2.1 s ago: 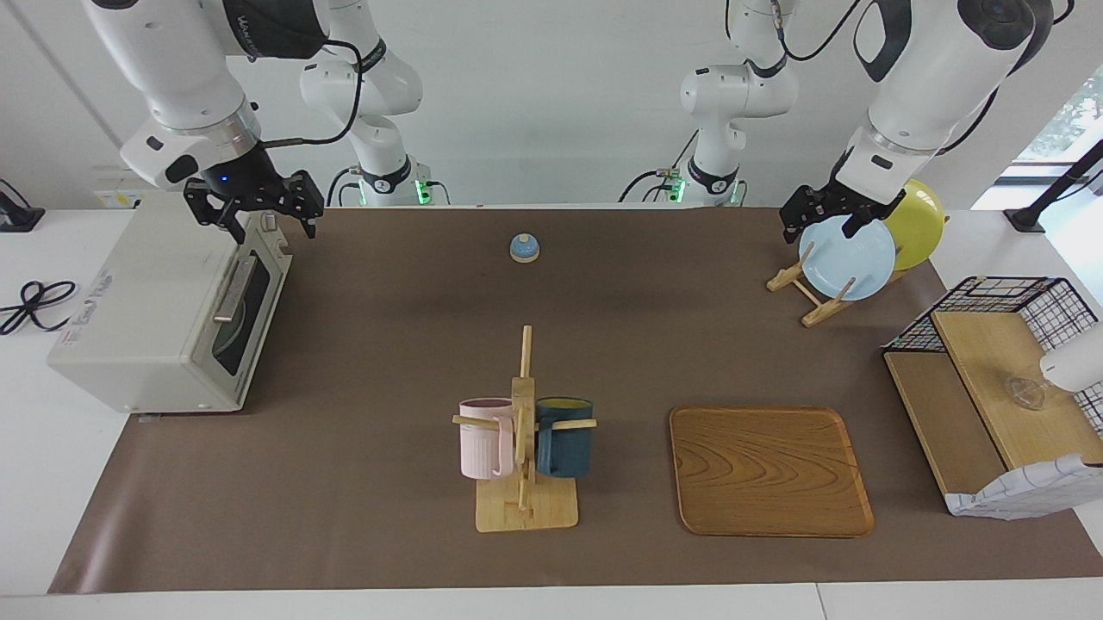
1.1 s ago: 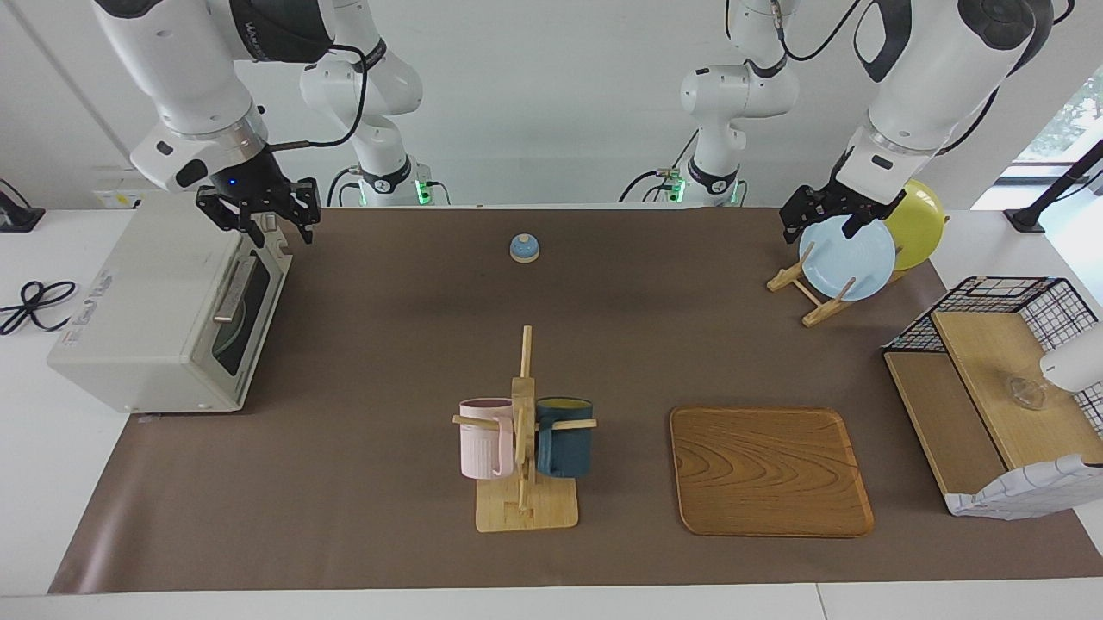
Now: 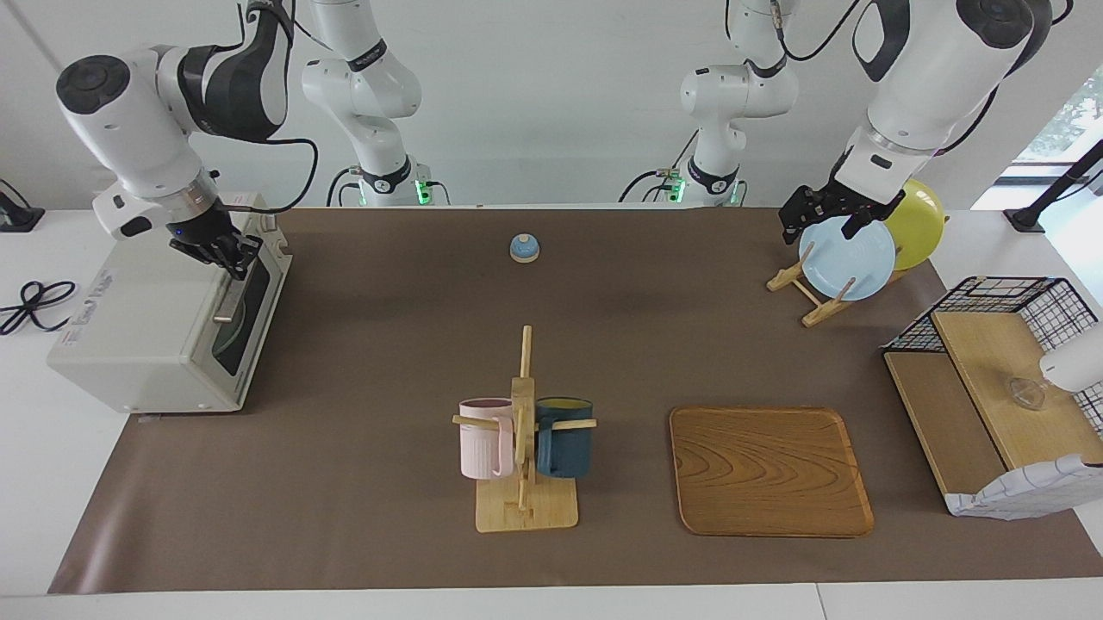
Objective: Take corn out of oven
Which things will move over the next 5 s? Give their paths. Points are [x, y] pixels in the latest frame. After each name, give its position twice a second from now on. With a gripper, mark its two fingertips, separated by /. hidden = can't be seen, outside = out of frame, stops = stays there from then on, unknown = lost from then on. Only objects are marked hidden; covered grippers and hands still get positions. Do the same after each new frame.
oven door with glass window: [243, 320] [243, 320] [244, 320] [252, 321] [270, 325] [288, 333] [295, 336] stops
robot's right gripper: [239, 275]/[239, 275] [237, 288]/[238, 288] [239, 291]/[239, 291] [263, 296]/[263, 296] [306, 313]/[307, 313] [335, 335]/[336, 335] [347, 347]/[347, 347] [349, 350]/[349, 350] [368, 353]/[369, 353] [379, 344]/[379, 344] [296, 311]/[335, 311]

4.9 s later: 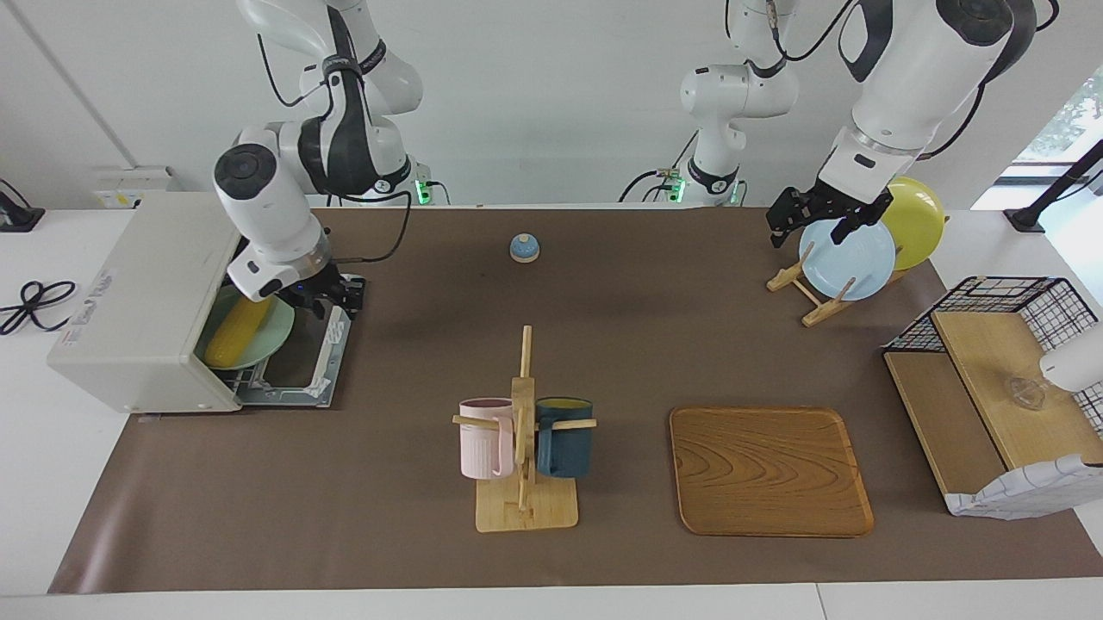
pale green plate: [243, 325] [243, 325] [243, 325] [248, 324] [246, 325] [271, 339] [308, 337] [369, 315] [464, 312] [519, 325] [530, 332]
yellow corn cob: [238, 324] [238, 324] [238, 324] [244, 324] [250, 325] [263, 338] [300, 337] [360, 317] [460, 312] [509, 325] [527, 329]
robot's right gripper: [325, 317]/[352, 317] [283, 315]/[325, 313] [285, 323]/[316, 320] [284, 331]/[311, 327] [290, 328]/[296, 327] [315, 324]/[317, 324] [353, 322]/[355, 322] [412, 301]/[414, 301] [512, 311]/[514, 311] [562, 325]/[564, 325] [572, 335]/[584, 336]

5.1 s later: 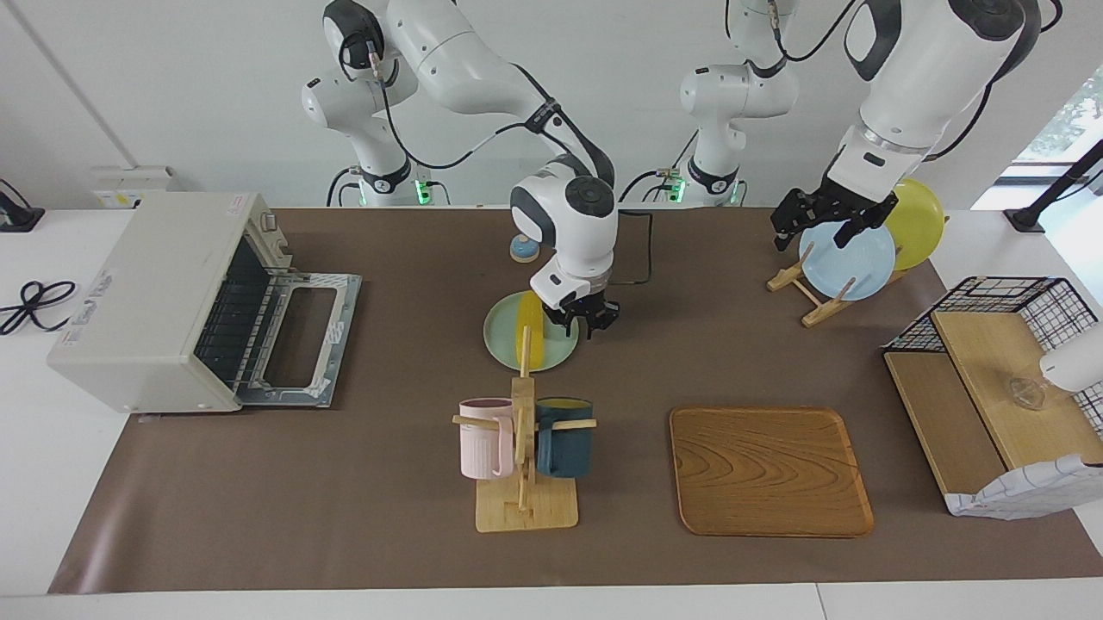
oven door with glass window: [302, 339] [302, 339] [302, 339] [302, 339] [302, 339] [302, 339] [302, 339] [293, 335] [252, 322] stops
yellow corn cob: [529, 329] [527, 329] [527, 329] [527, 329] [527, 329] [529, 330] [531, 331] [541, 334] [710, 363] [773, 429] [777, 452]
robot's left gripper: [787, 244]/[841, 240] [777, 246]/[832, 243] [677, 262]/[731, 264] [552, 292]/[602, 296] [503, 315]/[549, 320] [506, 332]/[551, 338] [515, 336]/[542, 339] [556, 339]/[585, 339] [708, 370]/[737, 366] [768, 445]/[796, 439] [766, 465]/[794, 460]
robot's right gripper: [571, 335]/[587, 337] [534, 325]/[570, 328] [434, 310]/[440, 312] [377, 329]/[378, 329] [366, 339]/[366, 339] [356, 342]/[356, 342] [349, 343]/[349, 343] [328, 322]/[329, 322] [248, 289]/[248, 289] [237, 285]/[238, 285] [264, 258]/[264, 258]

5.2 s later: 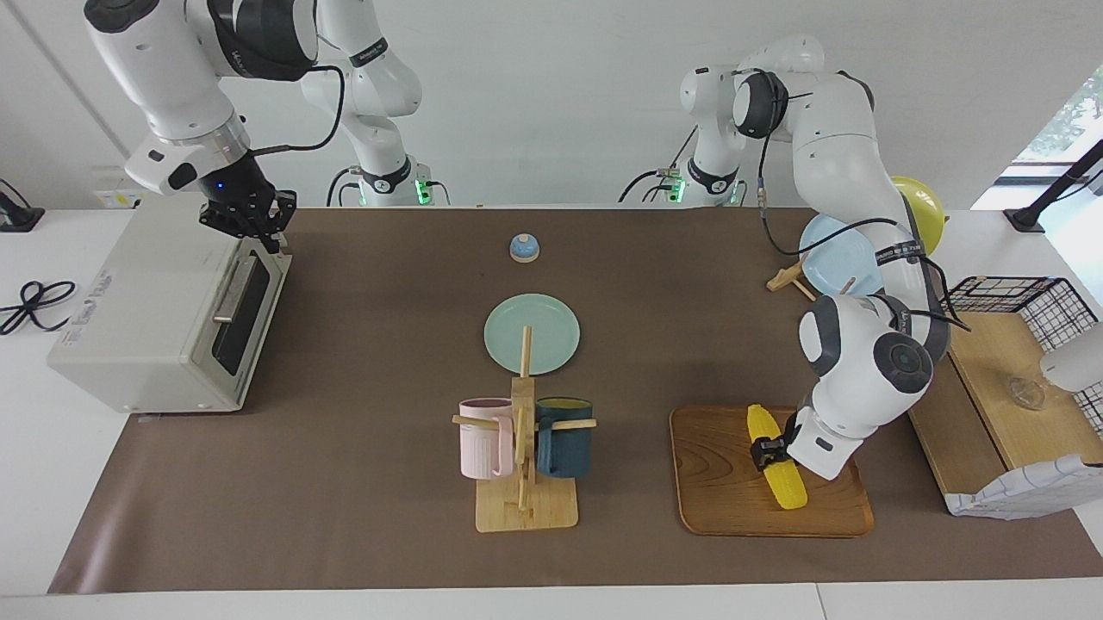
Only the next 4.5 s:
robot's left gripper: [765, 465]/[795, 461] [772, 450]/[820, 444] [810, 376]/[862, 367] [813, 277]/[865, 269] [806, 242]/[858, 235] stops
robot's right gripper: [271, 249]/[272, 249] [252, 249]/[283, 244] [222, 249]/[286, 238] [226, 249]/[290, 240] [221, 248]/[285, 240] [219, 247]/[283, 243] [217, 240]/[281, 237] [207, 241]/[271, 238] stops

